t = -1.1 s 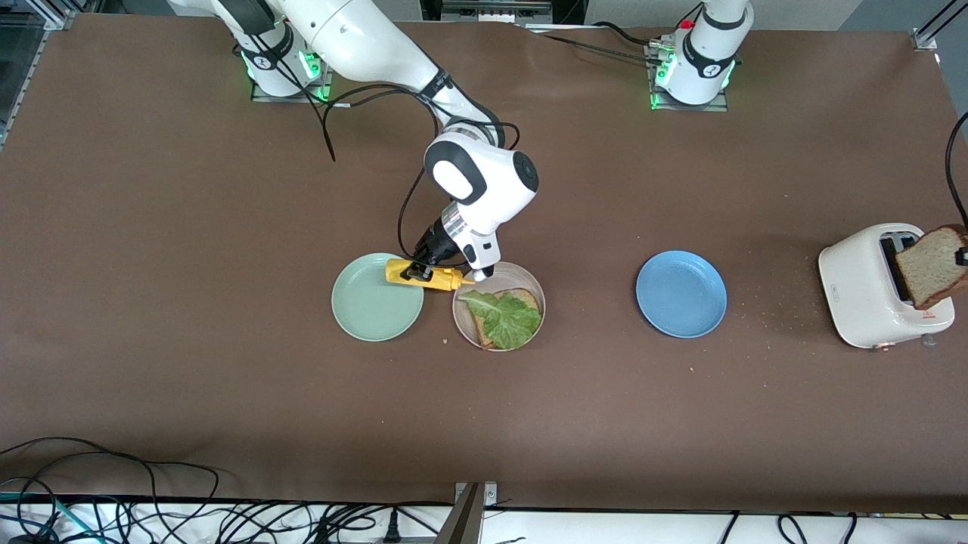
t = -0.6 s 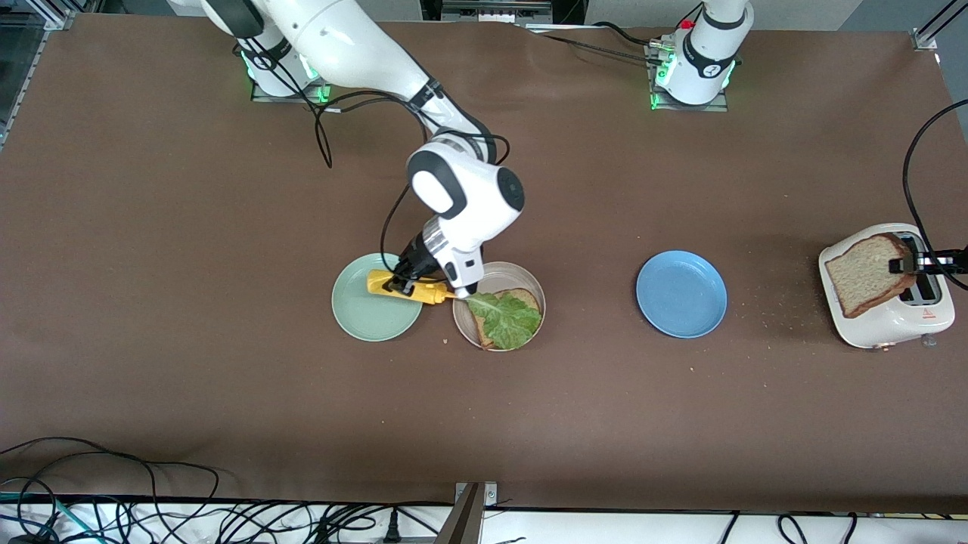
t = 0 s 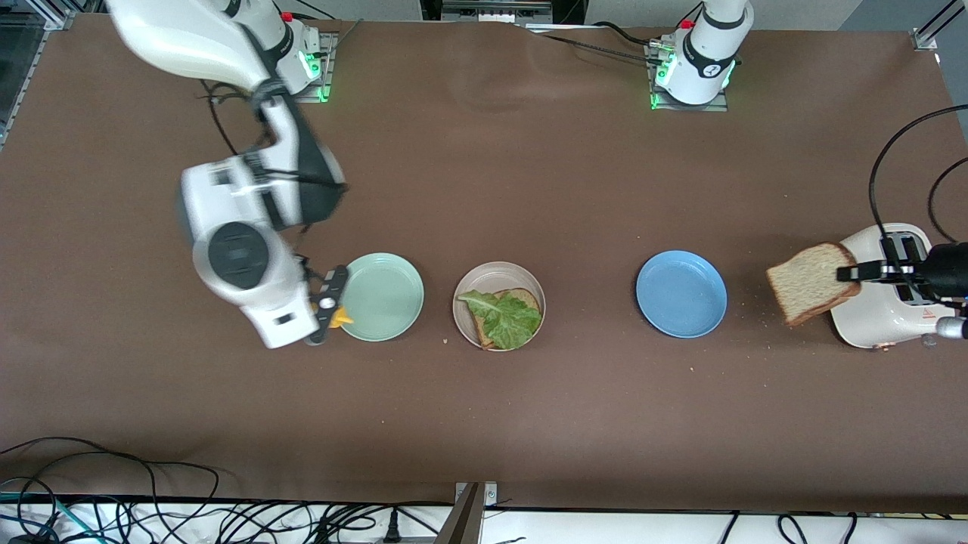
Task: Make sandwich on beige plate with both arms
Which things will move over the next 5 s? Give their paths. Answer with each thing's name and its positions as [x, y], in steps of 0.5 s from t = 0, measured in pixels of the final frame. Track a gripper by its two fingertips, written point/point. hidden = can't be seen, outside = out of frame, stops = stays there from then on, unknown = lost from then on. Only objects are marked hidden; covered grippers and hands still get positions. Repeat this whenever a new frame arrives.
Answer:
yellow mustard bottle: [327, 314] [229, 311] [204, 283] [206, 255] [209, 249] stops
slice of toast: [812, 283] [699, 292] [629, 303] [577, 324] [536, 303] [505, 300] [497, 301] [496, 301] [498, 306] stops
robot's left gripper: [836, 274]/[839, 275] [722, 286]/[724, 287] [655, 300]/[656, 300] [596, 315]/[597, 315] [556, 291]/[557, 292] [522, 285]/[524, 285] [516, 287]/[518, 287] [512, 286]/[514, 286] [515, 292]/[516, 293] [514, 298]/[519, 298] [521, 303]/[538, 306]
robot's right gripper: [289, 306]/[293, 297] [227, 306]/[229, 297] [214, 287]/[213, 278] [222, 261]/[221, 253] [225, 256]/[225, 249] [227, 258]/[227, 251] [227, 267]/[226, 245] [200, 271]/[201, 239] [146, 283]/[149, 243] [95, 294]/[105, 251] [54, 295]/[74, 251]

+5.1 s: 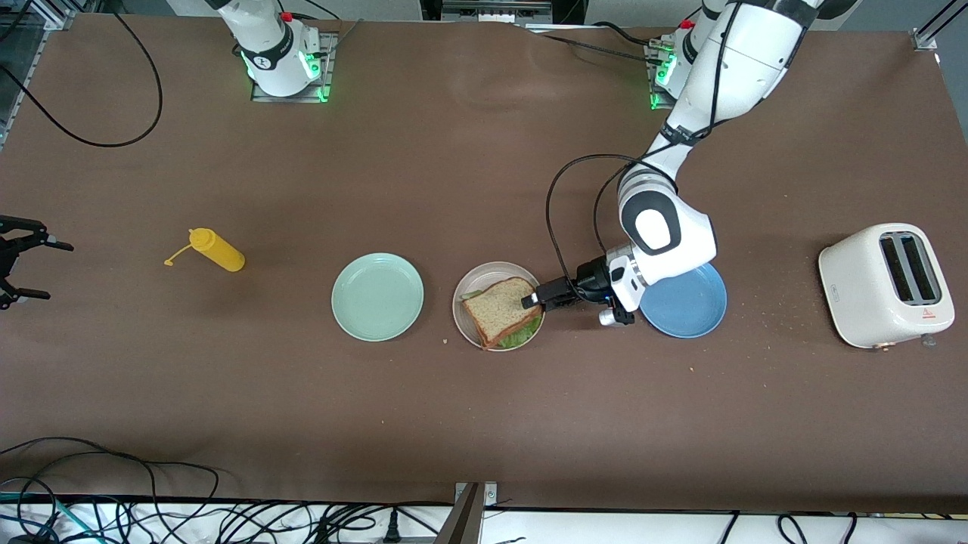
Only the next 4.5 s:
robot's left gripper: [522, 304]/[540, 307] [530, 310]/[550, 313] [582, 333]/[603, 336] [654, 347]/[681, 349] [711, 328]/[750, 327] [751, 291]/[797, 290] [768, 265]/[816, 264] [789, 230]/[841, 230] [795, 241]/[848, 241] [798, 236]/[854, 238]
robot's right gripper: [51, 294]/[72, 250] [31, 283]/[65, 245] [45, 256]/[92, 236] [49, 228]/[103, 225] [69, 210]/[126, 209] [71, 207]/[131, 208] [73, 207]/[132, 208] [69, 210]/[129, 211] [34, 201]/[98, 204] [44, 205]/[105, 207]

